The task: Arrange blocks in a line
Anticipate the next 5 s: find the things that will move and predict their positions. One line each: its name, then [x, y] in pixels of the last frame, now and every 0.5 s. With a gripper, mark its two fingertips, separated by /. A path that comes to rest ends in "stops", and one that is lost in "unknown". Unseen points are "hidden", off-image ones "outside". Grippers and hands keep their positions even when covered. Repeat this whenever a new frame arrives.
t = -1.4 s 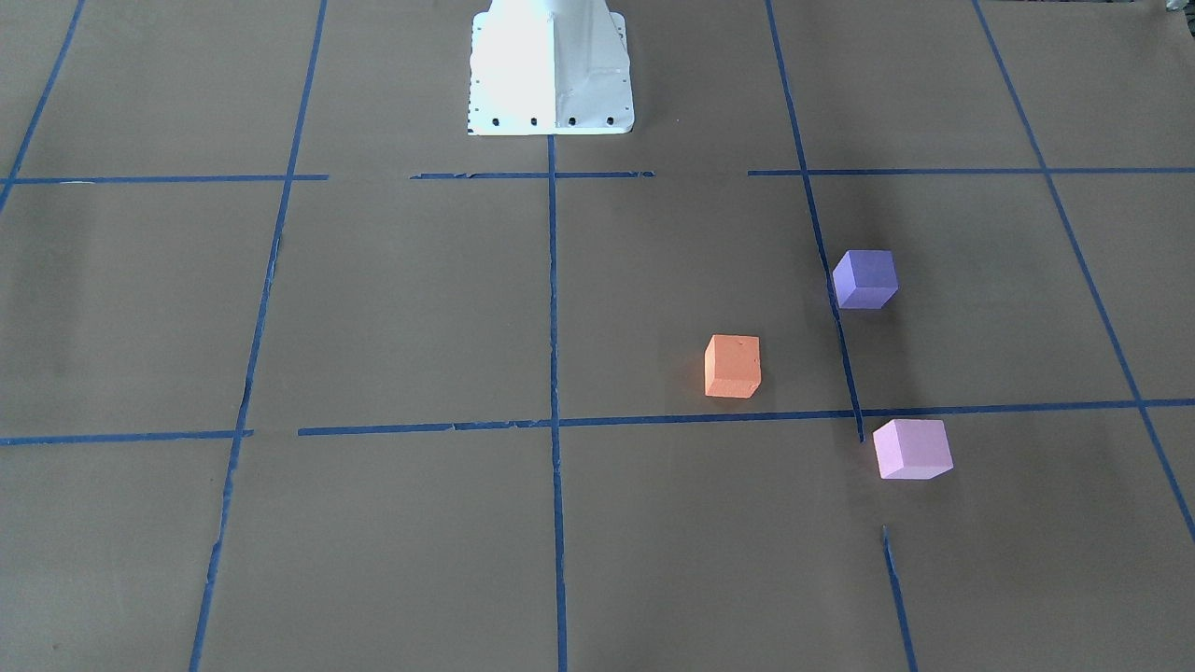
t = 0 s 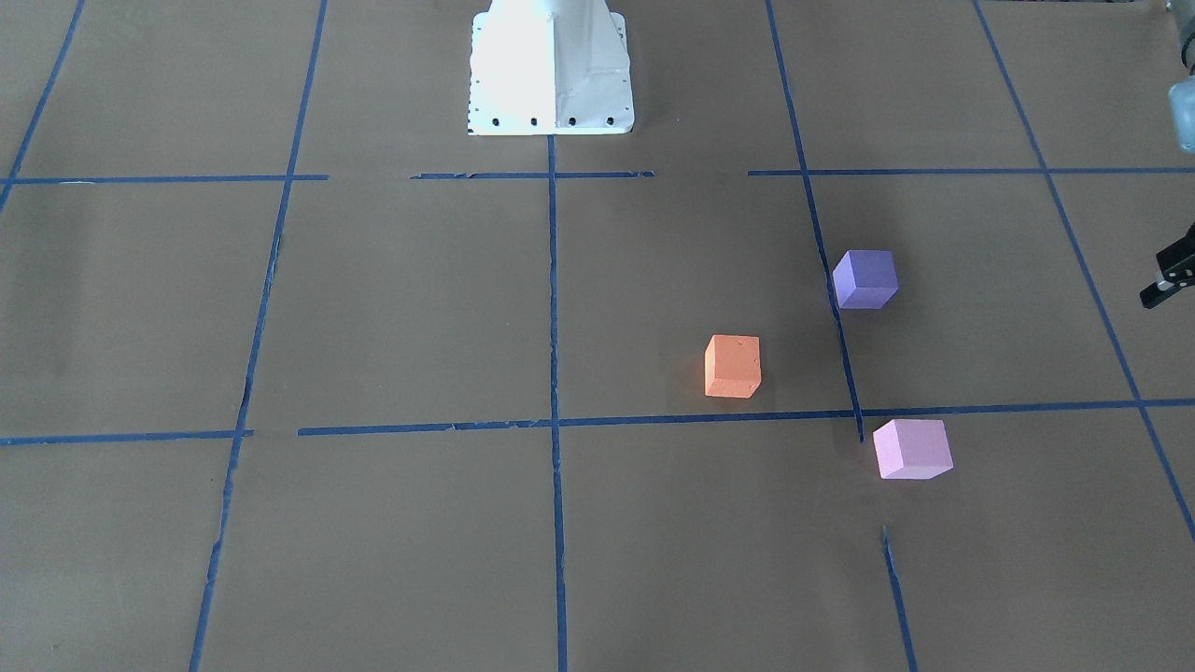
orange block: [732, 366] [732, 366] [732, 366] [741, 367] [775, 372] [808, 377] [836, 376] [859, 370] [883, 365] stops
robot's left gripper: outside/[1149, 302] [1014, 372]/[940, 353] [823, 372]/[755, 365] [774, 366]/[709, 364] [759, 364]/[699, 364] [770, 371]/[732, 371] [880, 373]/[842, 374] [894, 368]/[857, 369] [921, 355]/[861, 357] [1069, 344]/[996, 338] outside

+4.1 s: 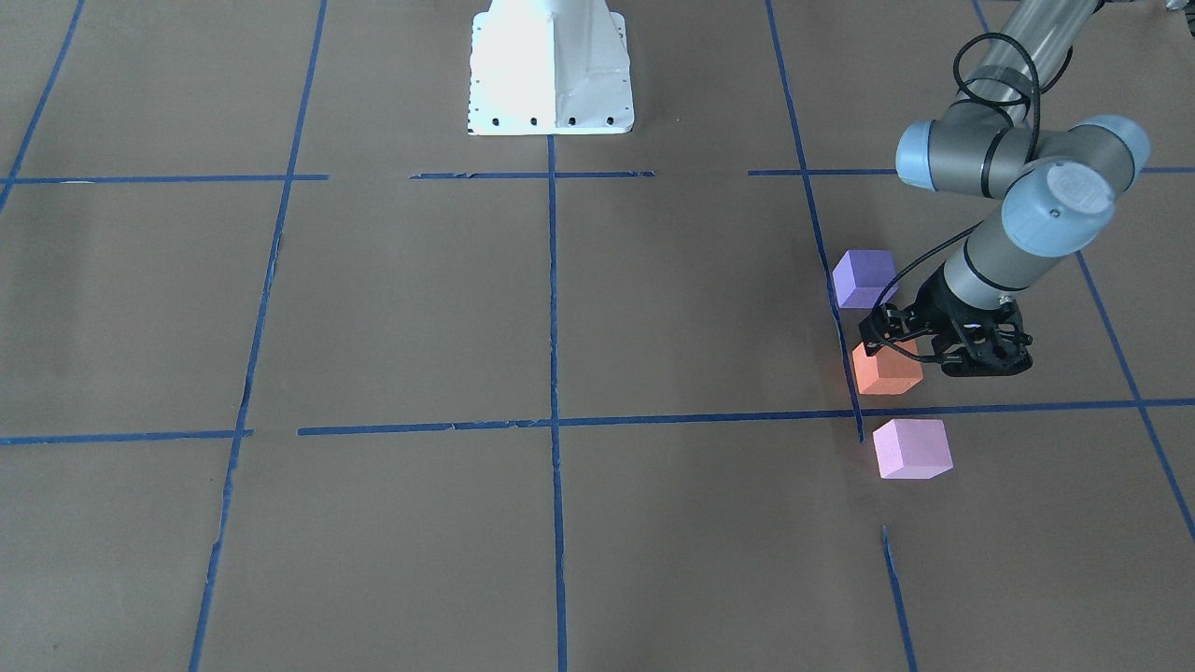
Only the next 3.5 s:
robot's left gripper: [931, 350]/[868, 351] [1122, 344]/[1045, 335] outside outside stops

